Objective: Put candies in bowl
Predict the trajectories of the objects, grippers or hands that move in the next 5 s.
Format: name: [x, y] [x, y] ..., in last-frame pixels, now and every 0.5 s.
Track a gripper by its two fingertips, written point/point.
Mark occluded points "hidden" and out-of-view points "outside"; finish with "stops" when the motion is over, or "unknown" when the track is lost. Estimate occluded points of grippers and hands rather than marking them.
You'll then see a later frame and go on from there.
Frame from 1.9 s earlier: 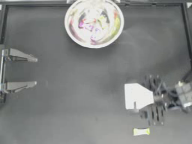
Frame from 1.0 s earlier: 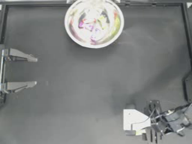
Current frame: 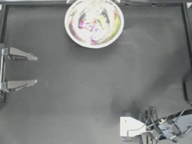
yellow-green and white wrapped candy: hidden hidden hidden hidden [115, 57] [106, 29] [93, 17] [92, 19] [94, 24] [95, 26] [95, 26]
right gripper: [138, 124]/[139, 137] [139, 130]/[139, 134] [138, 130]/[138, 133] [126, 93]/[125, 97] [115, 55]/[115, 59] [106, 27]/[105, 31] [95, 15]/[94, 19] [93, 16]/[91, 21] [96, 13]/[92, 25] [107, 16]/[101, 32] [119, 32]/[114, 50]

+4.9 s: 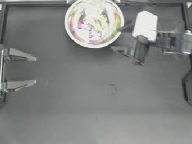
left gripper: [36, 59]/[36, 81] [36, 59]/[36, 81] [36, 59]/[36, 81] [36, 59]/[36, 81] [35, 59]/[35, 82] [34, 59]/[33, 82] [32, 60]/[31, 82] [28, 59]/[27, 82] [23, 59]/[23, 82] [20, 59]/[19, 81] [17, 57]/[17, 80]
right gripper: [118, 30]/[111, 47] [129, 44]/[126, 63] [141, 54]/[140, 73] [151, 57]/[151, 76] [155, 59]/[156, 78] [159, 60]/[160, 79] [162, 60]/[163, 80] [163, 59]/[164, 79] [165, 59]/[166, 78] [168, 57]/[169, 77] [173, 56]/[174, 76]

